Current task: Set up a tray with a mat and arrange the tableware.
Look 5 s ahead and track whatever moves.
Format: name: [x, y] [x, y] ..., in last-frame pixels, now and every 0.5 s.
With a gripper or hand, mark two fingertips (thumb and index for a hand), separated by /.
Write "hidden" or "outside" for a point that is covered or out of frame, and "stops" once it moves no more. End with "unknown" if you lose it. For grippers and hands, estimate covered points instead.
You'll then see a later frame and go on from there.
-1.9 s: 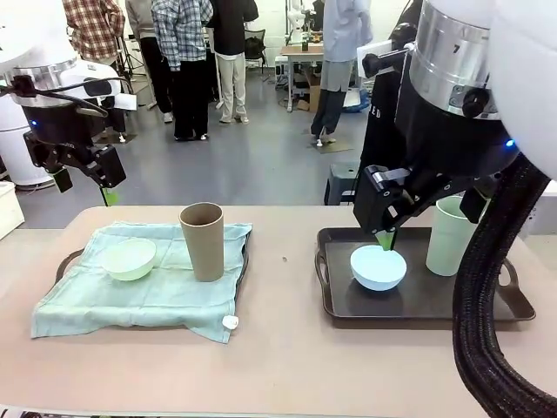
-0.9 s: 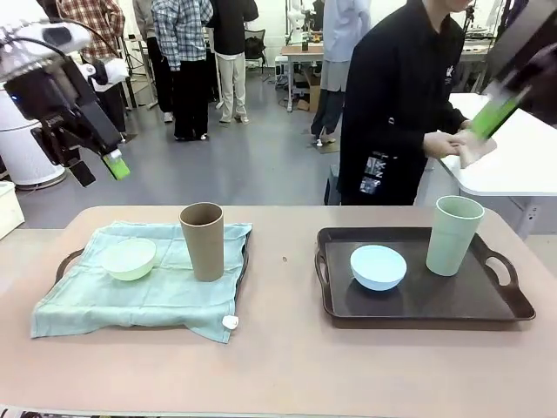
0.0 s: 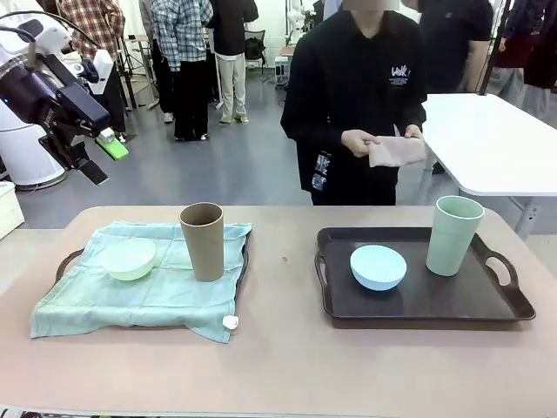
pinkish beige cloth mat: [397, 152] [370, 155] [372, 162] [380, 169] [389, 177] [389, 177] [390, 176] [381, 171] [375, 164] [389, 157] [374, 163]
hand on the left: [379, 142]/[372, 150] [351, 144]/[343, 153] [351, 151]/[343, 159] [358, 159]/[349, 166] [365, 166]/[355, 172] [365, 166]/[355, 172] [366, 164]/[355, 171] [356, 161]/[346, 168] [349, 161]/[340, 168] [359, 161]/[354, 175] [372, 131]/[373, 145]
hand on the right: [407, 136]/[417, 141] [391, 143]/[398, 150] [395, 150]/[403, 157] [406, 157]/[414, 164] [416, 165]/[425, 172] [419, 165]/[426, 171] [419, 163]/[426, 170] [409, 156]/[417, 163] [400, 142]/[409, 150] [394, 120]/[405, 127] [377, 120]/[382, 129]
robot's left gripper: [121, 159]/[105, 182] [122, 160]/[110, 187] [119, 152]/[113, 185] [90, 141]/[112, 186] [84, 142]/[108, 189] [114, 122]/[125, 171] [115, 127]/[127, 176] [113, 126]/[126, 175] [138, 125]/[148, 177] [259, 135]/[238, 175] [236, 136]/[220, 179]

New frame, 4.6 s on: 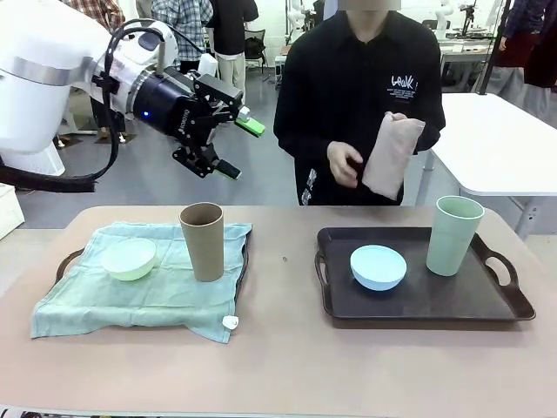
pinkish beige cloth mat: [392, 156] [369, 165] [372, 157] [373, 162] [374, 168] [369, 170] [372, 161] [377, 154] [376, 157] [360, 144] [370, 150]
hand on the left: [361, 160]/[357, 176] [374, 124]/[377, 138] [373, 117]/[382, 129] [372, 120]/[380, 130] [371, 123]/[377, 132] [334, 136]/[338, 144] [304, 145]/[307, 153] [315, 125]/[319, 133] [342, 92]/[346, 99] [366, 63]/[372, 57] [380, 71]/[379, 79]
hand on the right: [393, 117]/[404, 124] [373, 121]/[377, 130] [372, 108]/[379, 120] [374, 114]/[381, 125] [375, 120]/[382, 130] [396, 127]/[402, 137] [430, 122]/[431, 132] [442, 120]/[439, 131] [430, 142]/[424, 152] [396, 132]/[399, 143] [380, 81]/[374, 91]
robot's left gripper: [259, 135]/[239, 176] [238, 138]/[221, 180] [341, 194]/[300, 198] [376, 208]/[332, 205] [377, 204]/[331, 204] [383, 219]/[336, 218] [379, 218]/[333, 218] [375, 234]/[331, 233] [368, 246]/[326, 241] [370, 249]/[328, 244] [364, 263]/[324, 256]
robot's right gripper: outside outside [545, 141]/outside [543, 137]/outside [518, 155]/[547, 170] [499, 189]/[536, 205] [496, 190]/[532, 206] [475, 210]/[505, 227] [455, 214]/[483, 231] [451, 226]/[481, 242] [440, 231]/[471, 247]

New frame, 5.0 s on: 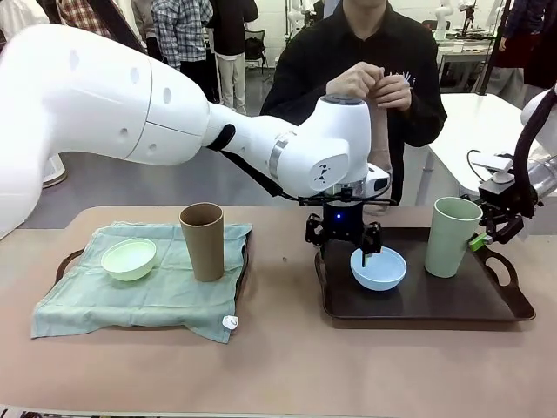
light blue bowl: [379, 267] [379, 267] [379, 267] [378, 267] [379, 266] [400, 211] [411, 183] [413, 178] stops
tall green cup: [452, 236] [450, 236] [448, 236] [448, 236] [451, 234] [497, 193] [517, 177] stops
pinkish beige cloth mat: [370, 150] [377, 150] [377, 148] [351, 142] [360, 153] [360, 162] [360, 162] [369, 170] [390, 200] [406, 234] [415, 270]
hand on the left: [380, 71]/[379, 79] [364, 77]/[362, 86] [353, 79]/[351, 87] [363, 71]/[359, 78] [370, 81]/[365, 86] [354, 93]/[354, 99] [332, 98]/[332, 106] [318, 121]/[315, 131] [322, 181]/[314, 191] [326, 240]/[322, 250] [324, 268]/[324, 280]
hand on the right: [380, 81]/[374, 91] [401, 85]/[396, 93] [413, 91]/[411, 98] [384, 90]/[384, 97] [372, 84]/[369, 92] [382, 99]/[380, 107] [403, 101]/[400, 109] [437, 122]/[435, 131] [481, 182]/[484, 192] [527, 240]/[526, 250] [545, 269]/[545, 282]
robot's left gripper: [364, 263]/[324, 256] [373, 260]/[333, 255] [362, 267]/[343, 265] [356, 269]/[346, 268] [355, 264]/[353, 263] [370, 225]/[368, 225] [381, 174]/[379, 174] [379, 179]/[377, 179] stops
robot's right gripper: [440, 231]/[471, 247] [431, 234]/[460, 251] [430, 237]/[456, 252] [436, 245]/[442, 248] [434, 234]/[460, 249] [473, 188]/[506, 208] [488, 178]/[526, 202] stops

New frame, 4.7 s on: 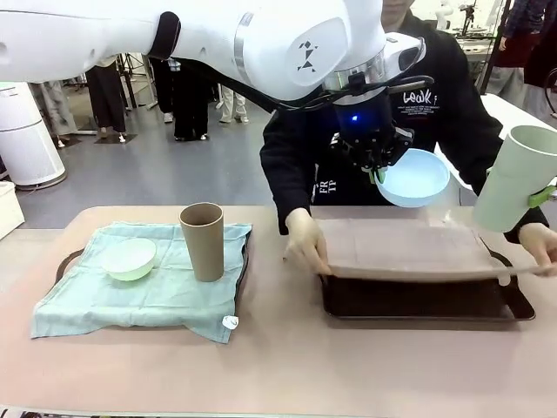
light blue bowl: [413, 178] [413, 178] [413, 178] [413, 178] [413, 178] [412, 179] [400, 202] [383, 235] [384, 243] [379, 262] [382, 266]
tall green cup: [518, 178] [518, 178] [518, 178] [518, 178] [518, 178] [516, 179] [493, 202] [460, 235] [458, 235] stops
pinkish beige cloth mat: [409, 251] [419, 282] [421, 288] [421, 285] stops
hand on the left: [327, 264]/[330, 273] [322, 271]/[320, 285] [311, 226]/[305, 238] [318, 221]/[313, 227] [331, 208]/[328, 215] [363, 185]/[360, 192] [346, 181]/[346, 189] [315, 180]/[319, 189] [315, 190]/[312, 199] [294, 200]/[289, 209] [290, 202]/[284, 211]
hand on the right: [546, 263]/[538, 273] [545, 272]/[550, 289] [474, 219]/[486, 237] [464, 220]/[473, 221] [433, 208]/[442, 212] [373, 186]/[379, 194] [370, 182]/[375, 190] [364, 181]/[366, 190] [372, 193]/[376, 203] [380, 202]/[386, 211] [381, 204]/[388, 212]
robot's left gripper: [380, 179]/[378, 179] [380, 179]/[378, 179] [380, 179]/[377, 179] [380, 179]/[377, 179] [380, 179]/[377, 179] [380, 179]/[377, 179] [366, 215]/[363, 215] [357, 238]/[355, 239] [361, 247]/[359, 247] [357, 263]/[355, 263] [361, 266]/[353, 265]
robot's right gripper: [490, 178]/[528, 202] [490, 178]/[528, 202] [490, 178]/[528, 202] [490, 178]/[528, 202] [490, 178]/[528, 202] [490, 178]/[528, 202] [454, 214]/[488, 237] [437, 235]/[467, 256] stops

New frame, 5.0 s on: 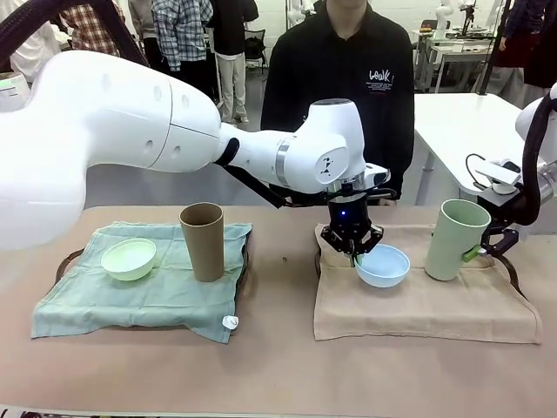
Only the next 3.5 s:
tall green cup: [456, 239] [457, 241] [468, 241] [472, 241] stops
robot's left gripper: [361, 266]/[353, 265] [373, 262]/[352, 262] [380, 257]/[356, 257] [385, 250]/[361, 251] [356, 219]/[331, 218] [303, 192]/[277, 186] [305, 200]/[278, 194] [307, 195]/[281, 189]
robot's right gripper: [434, 237]/[466, 259] [437, 239]/[470, 261] [459, 237]/[494, 257] [491, 228]/[525, 250] [528, 204]/outside outside outside outside

